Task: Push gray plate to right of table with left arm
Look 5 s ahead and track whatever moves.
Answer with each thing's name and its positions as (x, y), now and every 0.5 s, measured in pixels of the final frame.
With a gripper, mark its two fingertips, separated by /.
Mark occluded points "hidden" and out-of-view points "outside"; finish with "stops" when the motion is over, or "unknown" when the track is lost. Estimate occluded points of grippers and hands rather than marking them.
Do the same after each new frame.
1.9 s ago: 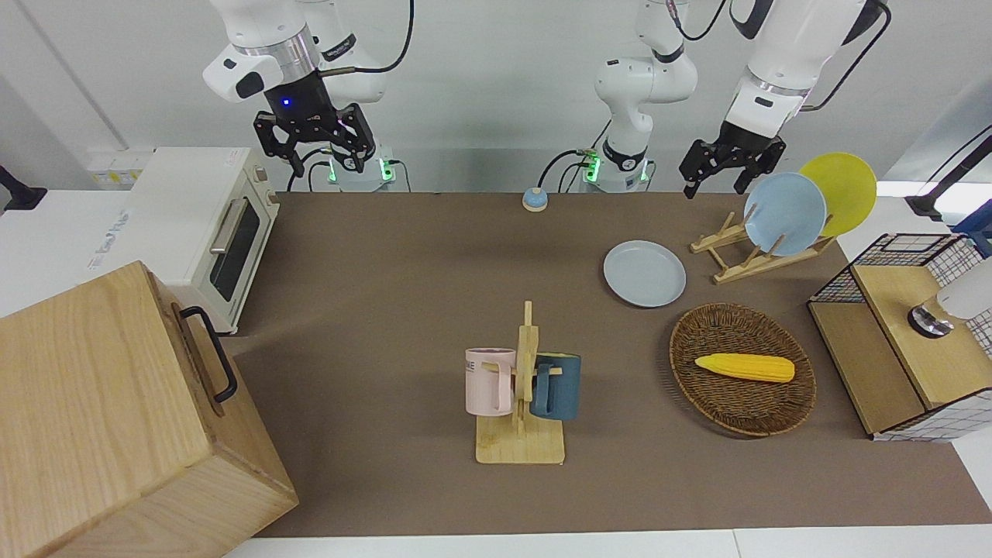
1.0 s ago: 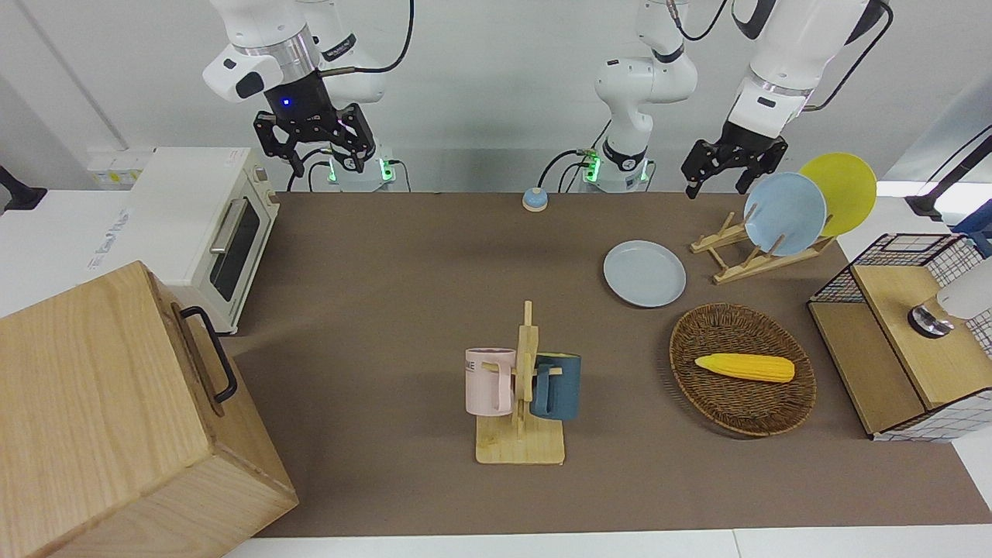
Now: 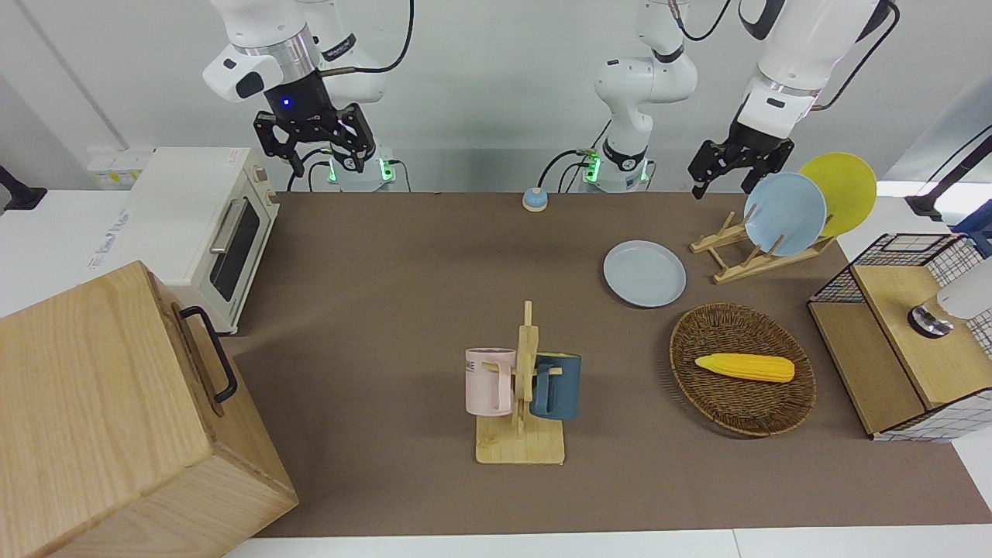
right gripper: (697, 198)/(746, 194) (695, 206)/(741, 201) (691, 229)/(735, 224) (682, 248)/(725, 243) (676, 254)/(718, 251) (666, 264)/(706, 261) (661, 268)/(699, 266) (665, 267)/(702, 265) (664, 265)/(696, 265) (666, 265)/(690, 265) (670, 266)/(685, 266)

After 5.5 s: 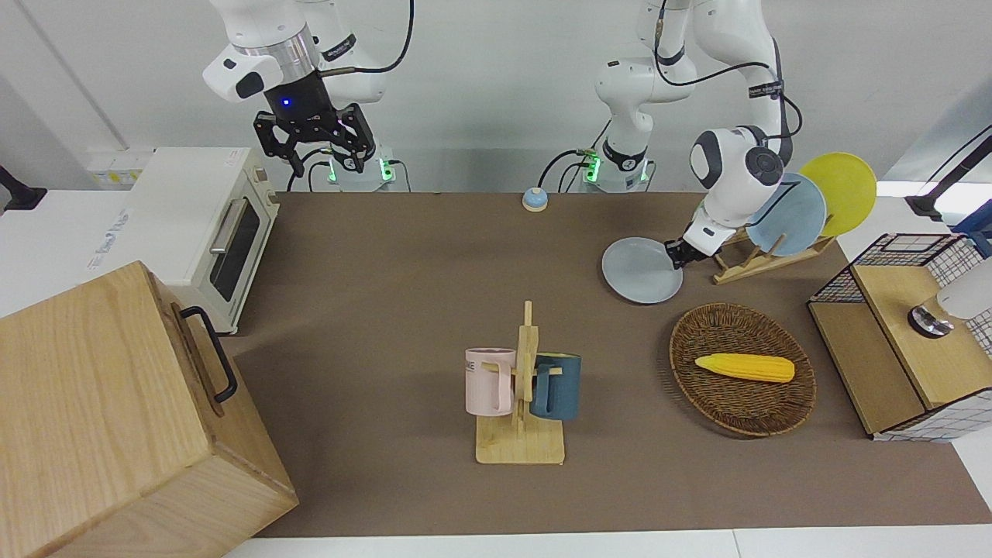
gray plate: (642, 270) (624, 273) (617, 274) (579, 276) (555, 275) (538, 274) (514, 272) (493, 270) (478, 267) (461, 267) (451, 265)
right gripper: (674, 267)/(679, 267) (656, 269)/(660, 269) (648, 270)/(653, 270) (611, 268)/(616, 268) (587, 267)/(592, 267) (569, 265)/(574, 265) (546, 264)/(551, 264) (526, 262)/(531, 262) (510, 259)/(515, 259) (493, 258)/(498, 258) (485, 256)/(490, 256)

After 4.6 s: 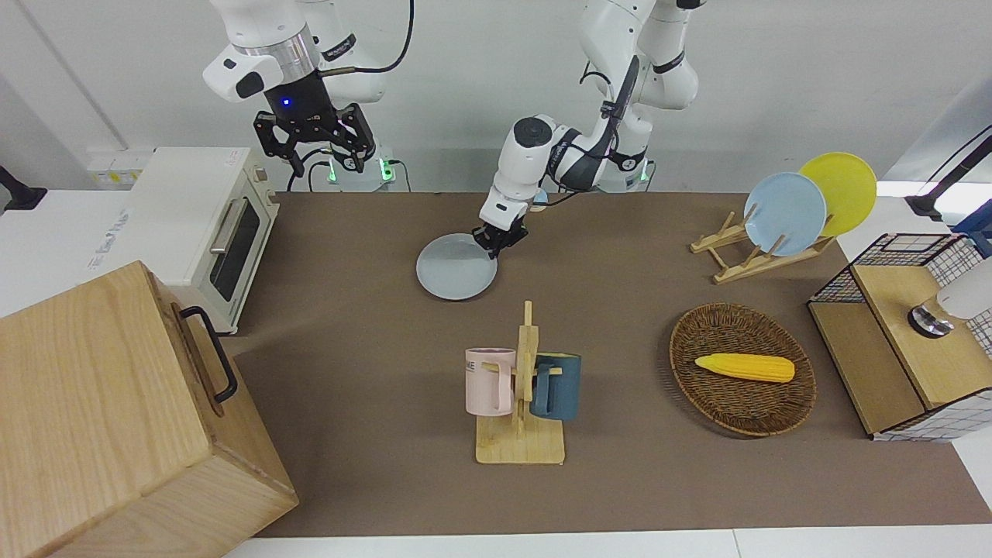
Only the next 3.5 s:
right gripper: (490, 257)/(494, 257) (484, 256)/(489, 256) (474, 256)/(480, 256) (470, 259)/(491, 257) (484, 262)/(517, 261) (521, 266)/(562, 265) (618, 251)/(663, 250) (684, 223)/(732, 222)

